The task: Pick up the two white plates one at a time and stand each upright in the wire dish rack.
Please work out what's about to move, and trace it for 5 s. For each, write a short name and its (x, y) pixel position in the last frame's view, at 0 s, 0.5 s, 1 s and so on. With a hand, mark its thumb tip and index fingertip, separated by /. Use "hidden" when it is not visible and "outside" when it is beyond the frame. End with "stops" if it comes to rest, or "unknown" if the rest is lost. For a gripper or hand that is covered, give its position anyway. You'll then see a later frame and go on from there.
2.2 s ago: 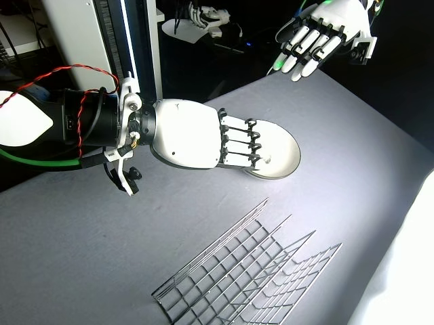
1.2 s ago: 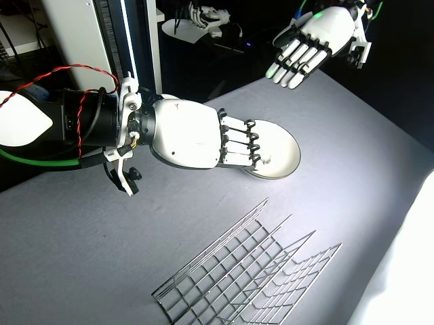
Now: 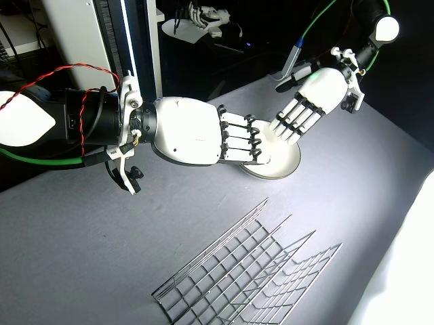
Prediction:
white plate: (267, 150) (267, 150) (267, 150) (267, 150) (262, 151) (256, 155) (255, 156) (255, 156) (255, 156) (253, 158) (251, 160)
left robot hand: (201, 122)/(264, 125) (201, 122)/(264, 124) (199, 122)/(262, 123) (197, 123)/(258, 121) (186, 139)/(249, 123) (180, 159)/(248, 131) (190, 168)/(251, 137) (203, 174)/(256, 142) (216, 180)/(260, 148) (222, 177)/(262, 148) (227, 171)/(264, 147)
right robot hand: (277, 90)/(271, 129) (278, 94)/(270, 132) (279, 97)/(272, 136) (277, 99)/(271, 137) (267, 103)/(257, 140) (259, 110)/(247, 147) (257, 112)/(246, 148) (257, 112)/(246, 148) (257, 112)/(247, 148) (264, 103)/(257, 141) (272, 91)/(270, 131)

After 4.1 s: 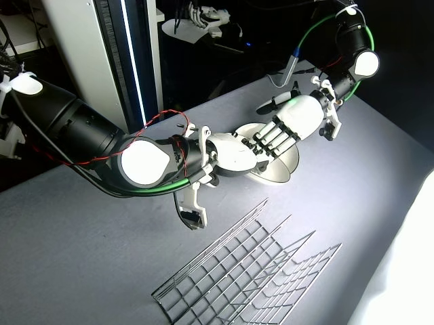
white plate: (255, 156) (253, 159) (250, 161) (248, 163) (259, 150) (270, 141) (283, 148) (296, 162) (297, 203) (278, 236) (259, 256)
left robot hand: (218, 181)/(260, 149) (223, 176)/(262, 148) (228, 170)/(264, 147) (233, 165)/(267, 146) (241, 148)/(279, 132) (251, 134)/(292, 121) (267, 127)/(310, 125) (284, 131)/(325, 140) (286, 171)/(319, 195) (260, 203)/(295, 237) (245, 228)/(276, 257)
right robot hand: (257, 112)/(247, 148) (265, 100)/(259, 139) (273, 89)/(272, 129) (281, 78)/(285, 119) (289, 70)/(295, 110) (293, 65)/(303, 103) (286, 74)/(301, 106) (280, 83)/(295, 113) (273, 90)/(281, 129) (268, 92)/(274, 134) (266, 94)/(272, 135)

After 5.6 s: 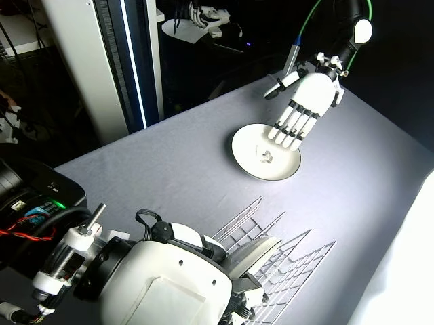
white plate: (235, 280) (258, 297) (263, 303) stops
white plate: (266, 152) (266, 152) (266, 152) (269, 149) (277, 148) (277, 148) (277, 148) (277, 148) (277, 148) (276, 146) (273, 147)
wire dish rack: (242, 278) (260, 293) stops
left robot hand: (227, 259)/(253, 281) (227, 258)/(288, 324) (240, 211)/(346, 316) (250, 132)/(340, 158) (227, 151)/(300, 125) (229, 165)/(285, 134) (235, 167)/(285, 139) (246, 167)/(288, 142) (255, 159)/(290, 141) (259, 151)/(286, 140) (259, 148)/(284, 140)
right robot hand: (265, 97)/(270, 137) (268, 99)/(273, 139) (273, 102)/(281, 142) (272, 104)/(283, 139) (271, 104)/(282, 141) (271, 104)/(281, 141) (271, 104)/(281, 141) (271, 104)/(281, 141) (271, 104)/(282, 141) (271, 105)/(283, 141) (277, 103)/(289, 142)

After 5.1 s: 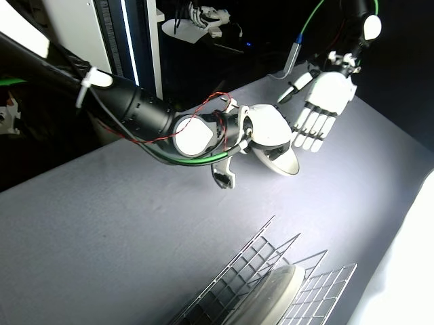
white plate: (273, 147) (262, 142) (269, 130) (287, 139) (300, 190) (279, 221) (268, 239) (256, 258) (261, 263) stops
left robot hand: (258, 148)/(284, 140) (251, 137)/(280, 126) (256, 112)/(288, 105) (279, 110)/(312, 112) (291, 152)/(323, 169) (262, 185)/(298, 209) (251, 202)/(288, 225) (239, 219)/(279, 242) (261, 194)/(334, 230) (290, 121)/(366, 173) (261, 102)/(329, 122)
right robot hand: (279, 102)/(290, 142) (288, 95)/(300, 135) (294, 88)/(309, 128) (300, 87)/(316, 127) (299, 87)/(315, 127) (298, 89)/(313, 129) (298, 90)/(312, 129) (298, 90)/(312, 129) (296, 90)/(311, 130) (290, 88)/(302, 128) (275, 78)/(286, 111)

